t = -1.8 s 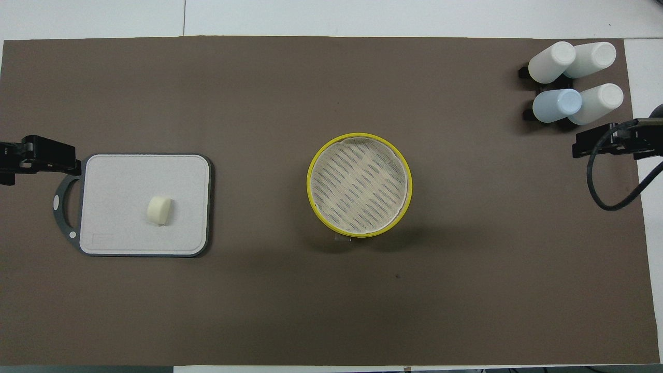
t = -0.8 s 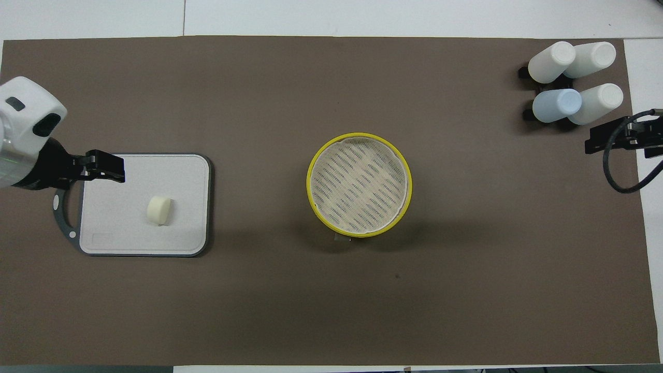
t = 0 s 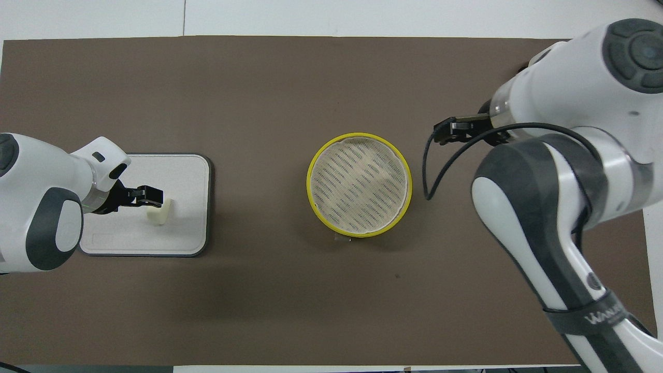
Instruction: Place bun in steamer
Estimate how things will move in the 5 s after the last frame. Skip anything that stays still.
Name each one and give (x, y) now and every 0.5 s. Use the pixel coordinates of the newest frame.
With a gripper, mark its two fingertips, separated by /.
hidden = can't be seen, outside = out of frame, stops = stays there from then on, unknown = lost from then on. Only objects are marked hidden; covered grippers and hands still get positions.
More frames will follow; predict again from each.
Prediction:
white bun: (159, 210) (159, 210) (159, 212) (149, 207) (141, 202) (143, 198) (149, 197) (181, 193) (253, 198) hidden hidden
yellow-rimmed steamer lid: (359, 184) (359, 184) (359, 184) (359, 184) (359, 184) (358, 184) (362, 176) hidden (515, 103) (541, 105) (566, 107)
robot's left gripper: (156, 200)/(116, 205) (168, 201)/(130, 205) (175, 204)/(148, 206) (160, 204)/(155, 205) (148, 192)/(142, 193) (148, 187)/(144, 189) (149, 187)/(144, 188) (174, 183)/(170, 184) (284, 190)/(280, 192) (355, 190)/(351, 192) (350, 173)/(347, 174)
robot's right gripper: (493, 137)/(445, 139) (396, 131)/(352, 126) (338, 151)/(298, 145) (317, 158)/(278, 154) (320, 168)/(283, 169) (311, 173)/(291, 174) (307, 174)/(304, 174) (354, 134)/(349, 134) (464, 100)/(459, 100) (525, 99)/(521, 99) (524, 103)/(519, 103)

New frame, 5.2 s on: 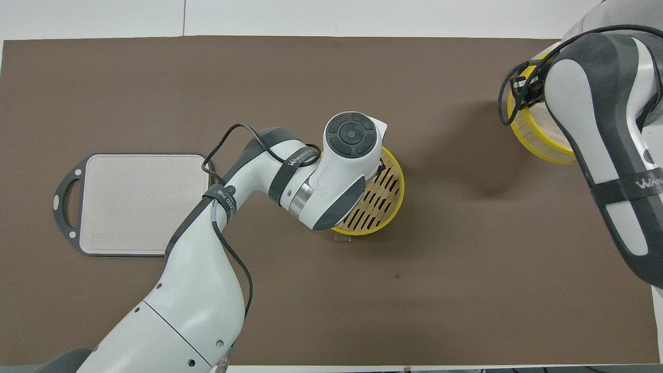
yellow-rimmed steamer lid: (566, 108) (564, 108) (561, 108) (556, 109) (549, 110) (497, 126) (424, 149) (360, 167) stops
robot's left gripper: (356, 179)/(352, 180) (363, 186)/(351, 191) (370, 170)/(336, 189) (371, 169)/(337, 189) (369, 166)/(334, 187) (277, 139)/(235, 163) (114, 149)/(56, 160) (80, 176)/(15, 185) (80, 172)/(20, 182) stops
robot's right gripper: (522, 104)/(518, 104) (522, 104)/(518, 105) (517, 104)/(512, 105) (512, 104)/(508, 105) (511, 104)/(506, 104) (446, 112)/(442, 112) (348, 138)/(344, 137) (312, 153)/(308, 152) stops

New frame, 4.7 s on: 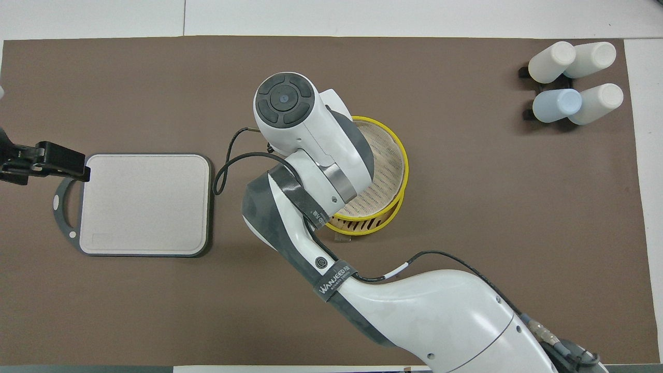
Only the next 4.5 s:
yellow-rimmed steamer lid: (355, 168) (357, 169) (357, 175) (358, 179) stops
robot's right gripper: (307, 155)/(303, 155) (308, 156)/(305, 156) (307, 161)/(303, 160) (311, 165)/(307, 164) (310, 167)/(306, 167) (315, 171)/(304, 168) (352, 149)/(310, 138) (491, 104)/(441, 108) (597, 130)/(544, 134) (635, 142)/(583, 141)

